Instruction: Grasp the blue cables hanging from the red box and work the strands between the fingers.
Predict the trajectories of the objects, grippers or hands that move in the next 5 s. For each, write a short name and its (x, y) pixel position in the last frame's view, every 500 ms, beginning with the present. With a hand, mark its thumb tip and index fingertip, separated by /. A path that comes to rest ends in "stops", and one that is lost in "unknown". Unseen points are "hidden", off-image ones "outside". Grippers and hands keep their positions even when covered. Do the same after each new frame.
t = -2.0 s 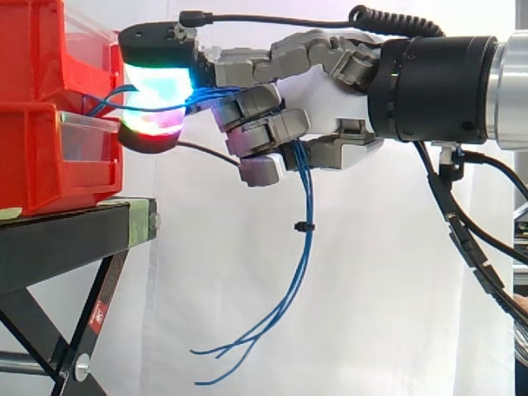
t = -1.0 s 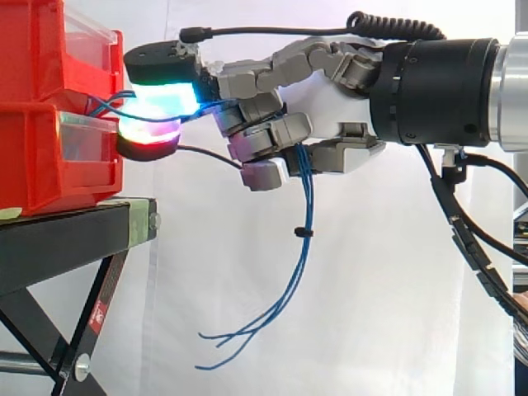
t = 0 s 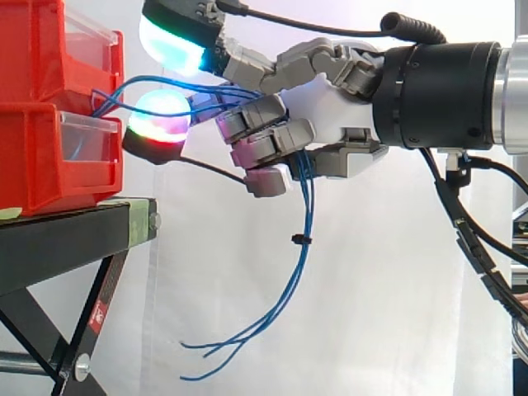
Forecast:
blue cable bundle: (307, 181) (313, 177) (313, 163) (310, 145) (308, 142) (312, 148) (313, 149) (312, 150) (313, 151) stops
five-fingered robot hand: (160, 58)/(158, 102) (165, 61)/(177, 90) (161, 50)/(176, 77) (152, 34)/(164, 65) (147, 36)/(167, 62) (137, 66)/(158, 82) (138, 70)/(157, 87) (139, 70)/(149, 89) (142, 76)/(143, 98) (154, 89)/(133, 106) (156, 88)/(137, 106)

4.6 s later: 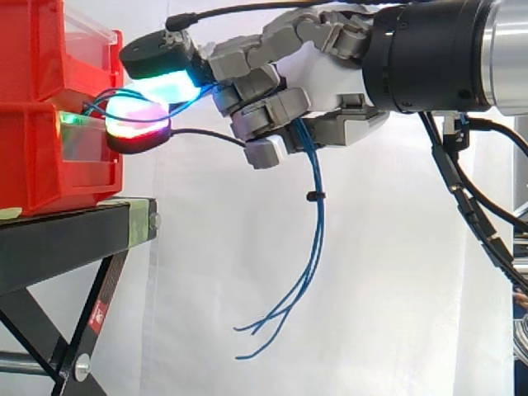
blue cable bundle: (311, 151) (311, 155) (310, 158) stops
five-fingered robot hand: (157, 92)/(130, 107) (156, 87)/(139, 105) (153, 80)/(148, 101) (146, 67)/(157, 89) (144, 66)/(157, 89) (144, 78)/(145, 100) (142, 72)/(155, 92) (139, 64)/(170, 83) (144, 72)/(160, 94) (146, 66)/(162, 90) (146, 73)/(158, 92)

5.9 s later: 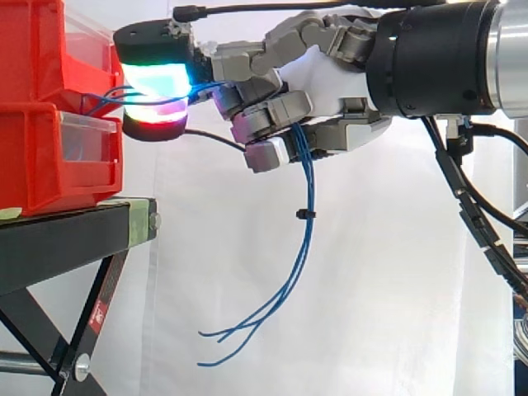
five-fingered robot hand: (147, 84)/(150, 97) (147, 75)/(151, 94) (147, 66)/(152, 92) (148, 40)/(157, 84) (146, 45)/(161, 75) (144, 57)/(160, 72) (145, 50)/(162, 70) (142, 62)/(161, 81) (145, 51)/(167, 77) (149, 34)/(176, 68) (147, 33)/(161, 77)

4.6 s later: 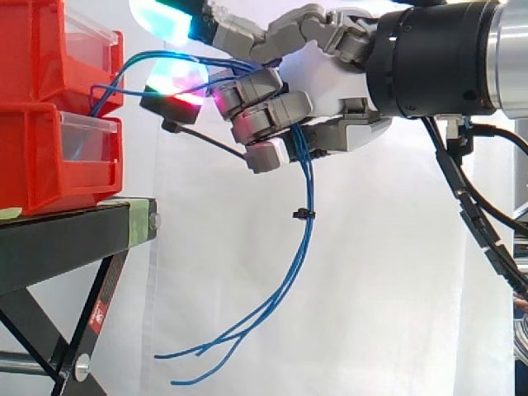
five-fingered robot hand: (150, 31)/(177, 67) (146, 34)/(157, 80) (140, 54)/(172, 74) (138, 52)/(173, 72) (138, 56)/(165, 78) (140, 62)/(153, 86) (144, 71)/(146, 90) (147, 78)/(145, 94) (157, 82)/(139, 97) (160, 87)/(139, 98) (152, 81)/(141, 95)

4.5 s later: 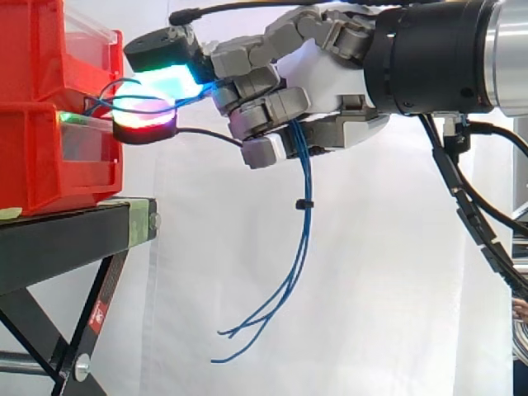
blue cable bundle: (304, 153) (304, 153) (304, 151) (303, 149) (299, 149) (303, 149) (304, 148) (301, 146) (301, 143) stops
five-fingered robot hand: (160, 87)/(139, 98) (152, 81)/(141, 95) (145, 72)/(147, 90) (143, 65)/(156, 79) (146, 92)/(135, 91) (147, 83)/(146, 78) (145, 88)/(141, 77) (144, 80)/(135, 79) (144, 33)/(144, 62) (143, 21)/(154, 54) (144, 20)/(164, 45)

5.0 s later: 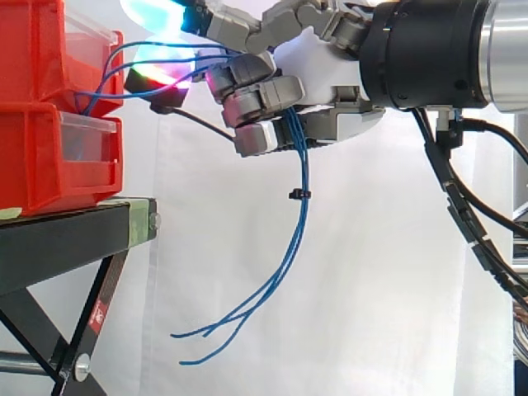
blue cable bundle: (299, 141) (294, 136) (292, 132) (293, 131) (292, 127) (292, 127) (292, 127) (293, 127) stops
five-fingered robot hand: (144, 20)/(164, 45) (150, 9)/(163, 32) (153, 2)/(161, 24) (147, 6)/(152, 41) (142, 9)/(142, 50) (137, 16)/(149, 38) (135, 17)/(152, 35) (132, 17)/(151, 35) (129, 15)/(151, 34) (128, 18)/(152, 34) (135, 6)/(153, 27)

